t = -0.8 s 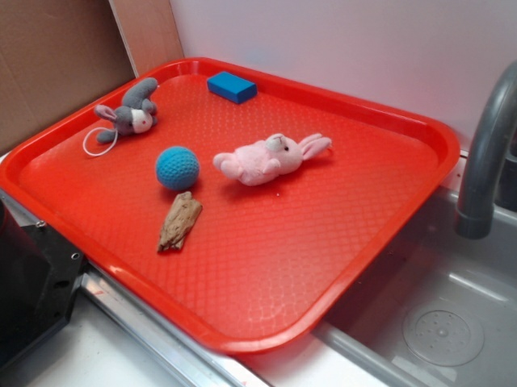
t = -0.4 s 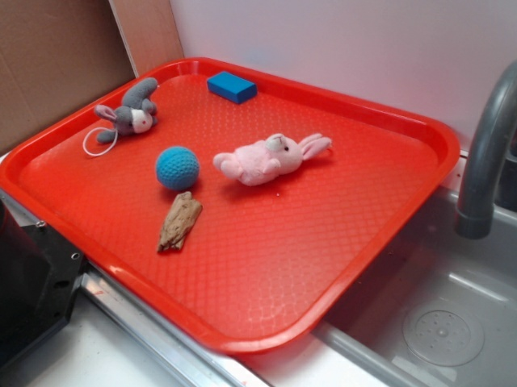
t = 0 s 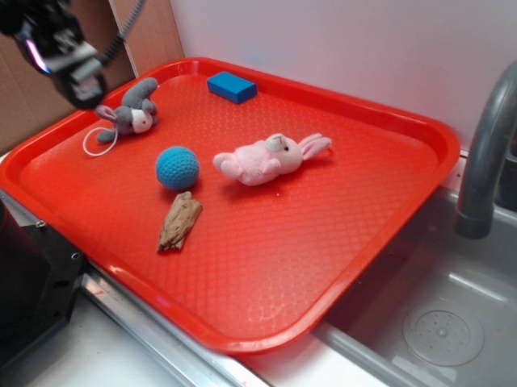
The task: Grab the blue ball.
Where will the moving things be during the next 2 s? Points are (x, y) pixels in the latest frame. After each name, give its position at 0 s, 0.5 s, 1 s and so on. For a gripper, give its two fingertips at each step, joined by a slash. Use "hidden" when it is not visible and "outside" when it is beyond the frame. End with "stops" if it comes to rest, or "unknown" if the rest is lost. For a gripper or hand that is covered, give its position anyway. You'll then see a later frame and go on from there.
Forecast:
blue crochet ball: (178, 168) (184, 170) (190, 173) (168, 174) (133, 136)
pink plush rabbit: (270, 159) (271, 158) (273, 157) (282, 155) (288, 153)
brown piece of wood: (179, 222) (179, 222) (179, 223) (175, 229) (173, 233)
robot's right gripper: (58, 64)/(93, 86) (121, 117)/(160, 137) (169, 158)/(210, 170) (186, 171)/(214, 180) (147, 135)/(169, 142)

